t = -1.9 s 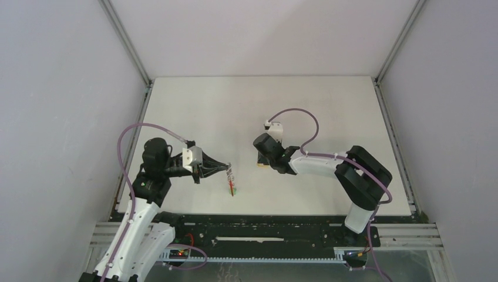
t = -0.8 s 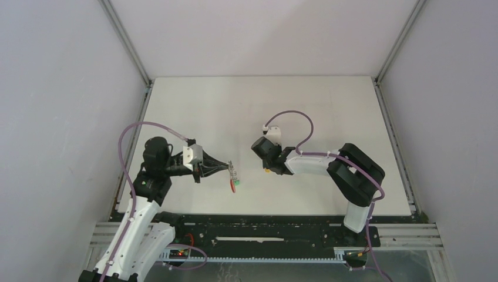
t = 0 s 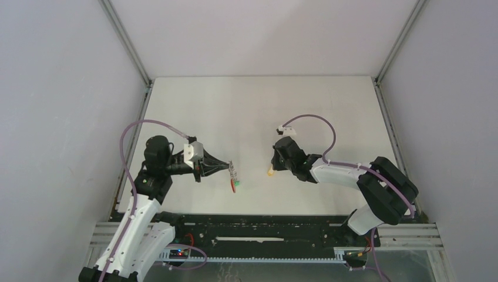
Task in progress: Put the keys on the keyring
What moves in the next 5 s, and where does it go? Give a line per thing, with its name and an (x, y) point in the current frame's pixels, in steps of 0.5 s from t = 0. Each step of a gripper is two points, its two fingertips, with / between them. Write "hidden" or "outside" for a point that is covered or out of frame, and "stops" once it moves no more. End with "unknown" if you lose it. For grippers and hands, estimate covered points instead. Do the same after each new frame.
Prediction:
robot's right gripper: (273, 161)/(273, 161) (272, 169)/(272, 169) (270, 168)/(274, 167) (264, 167)/(271, 163) (268, 172)/(272, 169) (270, 173)/(273, 170) (272, 168)/(272, 168) (270, 170)/(274, 167) (272, 174)/(276, 171) (272, 172)/(274, 170) (275, 169)/(275, 169)

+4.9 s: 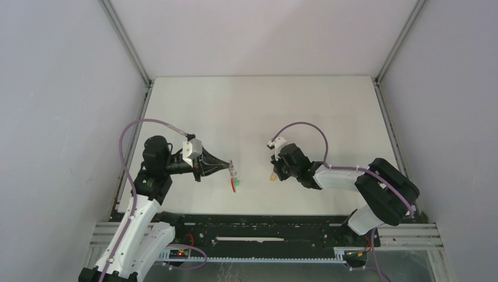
metal keyring holder with red handle: (232, 176) (232, 177) (232, 177) (232, 177) (232, 177) (232, 177) (234, 181) (239, 189) (241, 193) stops
key with green tag: (237, 181) (237, 184) (236, 182) (236, 182) (236, 182) (237, 183) (240, 187) (246, 199) (246, 199) (245, 191) (247, 197)
key with yellow tag: (274, 175) (273, 175) (272, 175) (272, 175) (273, 175) (276, 175) (273, 176) (259, 178) (256, 182) (254, 183) (251, 182)
robot's left gripper: (229, 165)/(229, 165) (229, 165)/(229, 165) (229, 165)/(229, 165) (229, 165)/(229, 165) (229, 165)/(229, 165) (229, 165)/(229, 165) (229, 166)/(229, 166) (236, 177)/(236, 177) (239, 183)/(239, 183) stops
robot's right gripper: (275, 169)/(275, 169) (272, 167)/(272, 167) (271, 169)/(278, 165) (273, 167)/(277, 165) (274, 168)/(277, 166) (276, 167)/(276, 167) (270, 166)/(270, 166) (258, 176)/(258, 176) (257, 180)/(257, 180) (255, 180)/(255, 180) (252, 178)/(252, 178)

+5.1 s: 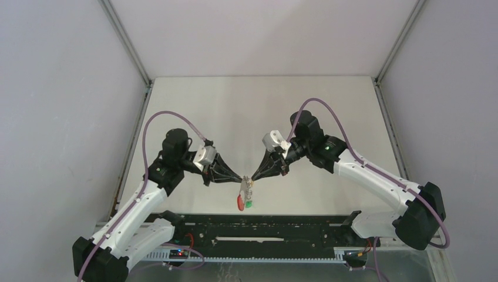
key with green tag: (248, 200) (249, 199) (249, 195) (248, 191) (247, 195) (247, 196) (246, 194) (248, 198) (247, 192) (247, 197) (248, 190)
key with yellow tag: (251, 182) (249, 181) (249, 181) (249, 181) (248, 180) (247, 179) (247, 179) (247, 178) (247, 175) (247, 174) (247, 169)
robot's left gripper: (241, 180)/(241, 180) (242, 179)/(242, 179) (242, 178)/(242, 178) (242, 178)/(242, 178) (242, 178)/(242, 178) (242, 178)/(242, 178) (242, 179)/(242, 179) (243, 179)/(243, 179) (243, 179)/(243, 179) (243, 177)/(243, 177) (246, 163)/(246, 163)
robot's right gripper: (252, 179)/(252, 179) (249, 177)/(249, 177) (249, 179)/(249, 179) (249, 179)/(249, 179) (248, 177)/(248, 177) (246, 176)/(246, 176) (243, 175)/(243, 175) (237, 174)/(237, 174) (234, 169)/(233, 168) (247, 148)/(245, 134) (258, 168)/(257, 151)

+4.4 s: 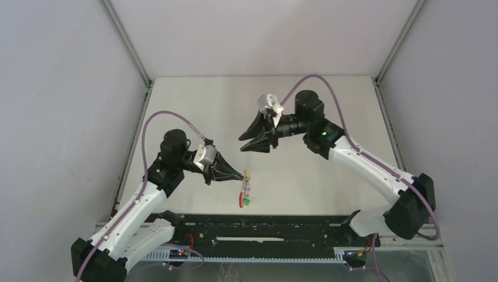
metal keyring holder with red handle: (244, 192) (245, 186) (246, 180) (247, 176) (247, 176) (247, 177) (247, 178) (250, 181) (253, 189) (247, 196) (245, 197)
key with green tag: (247, 198) (248, 191) (249, 184) (251, 180) (251, 182) (251, 184) (251, 187) (250, 191) (248, 197) (241, 208) (238, 208)
key with yellow tag: (247, 175) (247, 170) (247, 164) (247, 159) (247, 159) (247, 160) (247, 159) (247, 167) (245, 178) (238, 188) (235, 190)
robot's left gripper: (243, 178)/(243, 178) (246, 163)/(246, 163) (246, 163)/(246, 163) (246, 163)/(246, 163) (246, 163)/(246, 163) (246, 163)/(246, 163) (246, 163)/(246, 163) (245, 163)/(245, 171) (237, 159)/(235, 179) (241, 171)/(238, 183) (240, 179)/(239, 184)
robot's right gripper: (241, 149)/(239, 139) (260, 166)/(258, 148) (253, 167)/(252, 157) (249, 168)/(248, 159) (249, 165)/(248, 158) (248, 166)/(248, 159) (246, 161)/(246, 161) (248, 165)/(248, 165) (248, 175)/(248, 175) (242, 186)/(242, 186) (239, 184)/(239, 184)

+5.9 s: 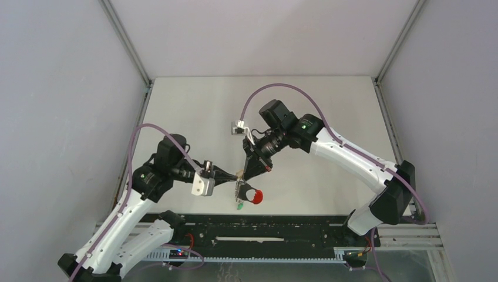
metal keyring holder with red handle: (249, 192) (250, 185) (252, 177) (253, 169) (253, 169) (252, 172) (255, 174) (257, 176) (256, 177) (255, 178) (252, 178)
key with green tag: (240, 203) (241, 194) (246, 183) (251, 173) (249, 173) (248, 185) (253, 186) (258, 187) (252, 189) (248, 190) (243, 187)
key with yellow tag: (240, 175) (240, 167) (242, 160) (243, 155) (243, 160) (243, 164) (245, 168) (247, 172) (246, 173) (245, 173) (242, 174)
robot's left gripper: (237, 179)/(237, 179) (238, 174)/(238, 174) (240, 168)/(240, 168) (242, 155)/(244, 170) (243, 155)/(245, 166) (245, 157)/(245, 162) (244, 162)/(244, 162) (245, 164)/(245, 164) (244, 165)/(244, 165) (244, 167)/(244, 167) (242, 162)/(242, 170)
robot's right gripper: (244, 177)/(244, 177) (245, 170)/(245, 170) (244, 160)/(244, 160) (247, 153)/(247, 153) (247, 151)/(247, 151) (245, 155)/(245, 155) (245, 159)/(245, 159) (248, 164)/(247, 143) (244, 166)/(243, 160) (245, 168)/(244, 161) (244, 165)/(244, 165)

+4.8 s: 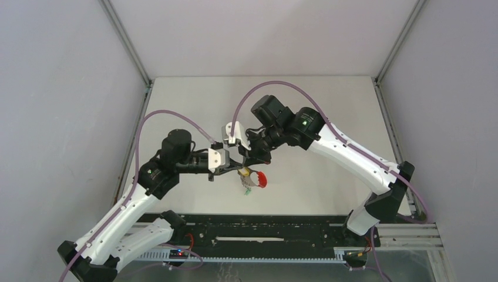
metal keyring holder with red handle: (254, 178) (248, 178) (242, 175) (242, 171) (244, 170) (245, 171) (249, 169) (247, 165) (245, 182) stops
key with green tag: (247, 189) (235, 185) (230, 182) (231, 178) (233, 177) (237, 181) (245, 176) (251, 169) (253, 180) (245, 180) (235, 184)
robot's left gripper: (243, 167)/(243, 167) (239, 159)/(239, 169) (239, 159)/(239, 171) (240, 157)/(241, 163) (242, 160)/(242, 162) (242, 161)/(242, 163) (242, 163)/(242, 166) (241, 162)/(241, 167) (237, 155)/(238, 160) (236, 157)/(237, 166) (237, 163)/(237, 170)
robot's right gripper: (244, 165)/(244, 165) (244, 167)/(244, 167) (242, 160)/(242, 160) (245, 156)/(245, 156) (244, 154)/(244, 154) (242, 156)/(242, 156) (240, 156)/(240, 156) (234, 153)/(234, 153) (238, 166)/(238, 166) stops

